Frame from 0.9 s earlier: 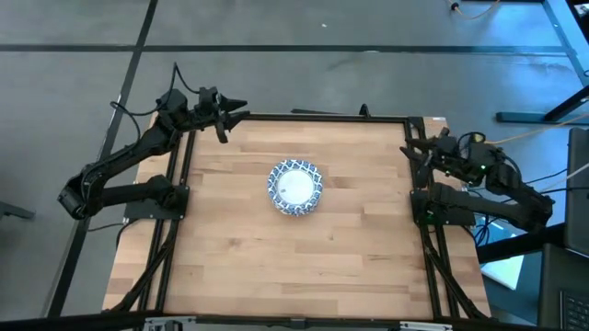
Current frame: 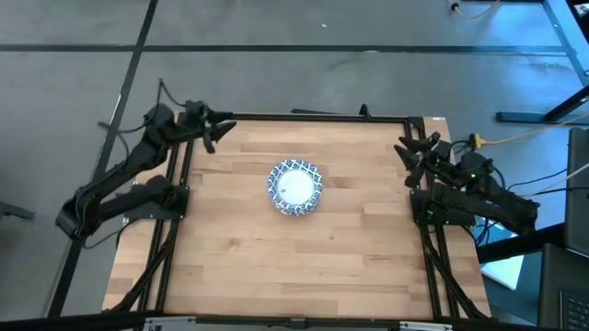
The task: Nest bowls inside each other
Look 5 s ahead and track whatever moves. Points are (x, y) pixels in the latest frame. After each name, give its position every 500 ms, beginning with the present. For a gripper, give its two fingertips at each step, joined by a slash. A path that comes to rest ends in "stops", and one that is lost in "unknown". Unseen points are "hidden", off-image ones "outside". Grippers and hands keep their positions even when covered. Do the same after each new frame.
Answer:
robot's left gripper: (234, 114)/(236, 122) (225, 135)/(227, 143) (228, 153)/(230, 159) (231, 158)/(233, 165) (232, 165)/(235, 172) (237, 171)/(239, 178) stops
robot's right gripper: (395, 146)/(399, 139) (388, 150)/(392, 143) (384, 157)/(387, 150) (376, 163)/(378, 157) (374, 165)/(376, 159) (374, 166)/(376, 159) (372, 170)/(374, 164) stops

